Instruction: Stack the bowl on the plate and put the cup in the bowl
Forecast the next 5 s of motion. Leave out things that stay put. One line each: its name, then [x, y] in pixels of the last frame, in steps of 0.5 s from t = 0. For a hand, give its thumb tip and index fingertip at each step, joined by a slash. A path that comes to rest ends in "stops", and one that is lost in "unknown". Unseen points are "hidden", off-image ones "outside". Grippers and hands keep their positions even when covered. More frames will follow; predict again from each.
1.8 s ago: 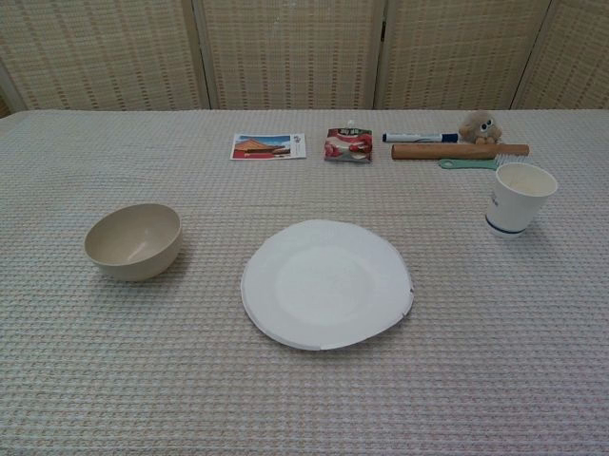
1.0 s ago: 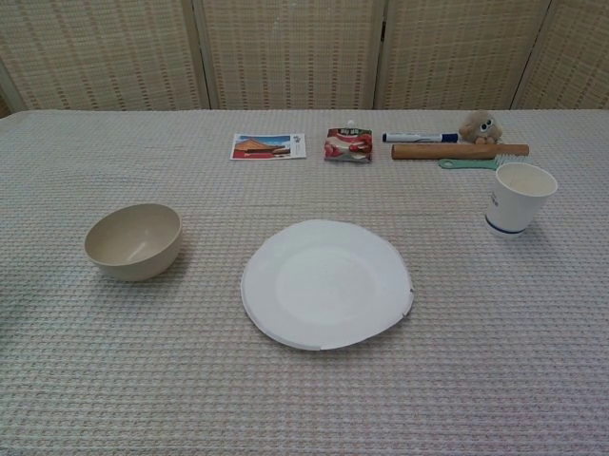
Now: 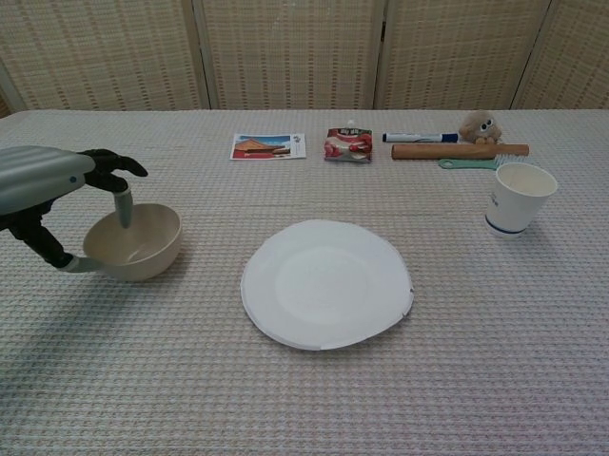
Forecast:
beige bowl: [134, 242] [134, 242] [134, 242] [134, 242] [133, 241] [136, 238] [143, 227] [156, 214] [220, 219] [282, 229] [328, 244]
left robot hand: [100, 265]/[126, 226] [118, 271]/[136, 238] [131, 276]/[140, 249] [126, 276]/[122, 253] [122, 272]/[117, 254] [124, 270]/[118, 258] [124, 263]/[116, 253] [135, 255]/[127, 245] [198, 261]/[190, 251] [259, 271]/[253, 260] [302, 286]/[297, 276]

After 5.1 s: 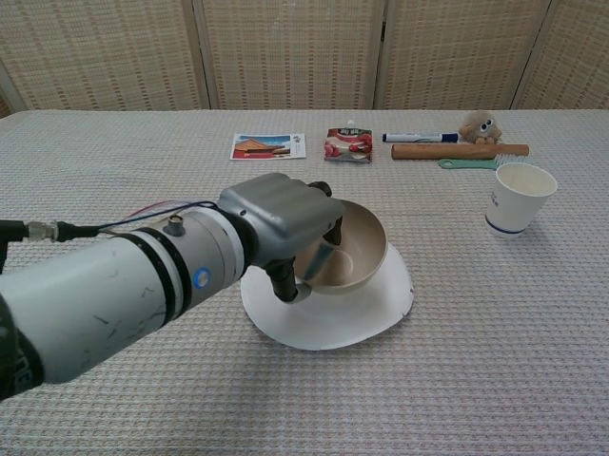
beige bowl: [336, 247] [324, 256] [323, 262] stops
white paper cup: [520, 199] [520, 199] [520, 199] [520, 199] [520, 199] [520, 199] [520, 199] [520, 199] [520, 199] [515, 196] [479, 175]
left robot hand: [310, 289]/[305, 279] [299, 297]/[295, 289] [302, 301]/[313, 282] [280, 280]/[313, 236] [125, 216]/[176, 123] outside outside outside outside outside outside
right robot hand: outside outside outside outside outside outside [604, 189]/[532, 127] [577, 199]/[512, 141] [549, 206]/[500, 159] [534, 199]/[501, 166] [504, 177]/[467, 141]

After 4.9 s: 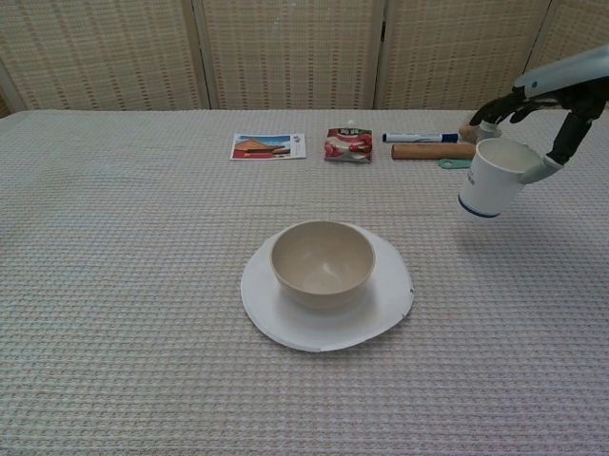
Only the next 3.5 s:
white paper cup: [497, 178] [409, 162] [338, 211] [331, 240] [327, 249] stops
right robot hand: [521, 180]/[485, 145] [439, 162]/[393, 123] [364, 212]/[316, 170] [349, 246]/[309, 207] [343, 256]/[304, 220] [346, 251]/[295, 205] [397, 200]/[321, 128] [459, 148]/[375, 63]

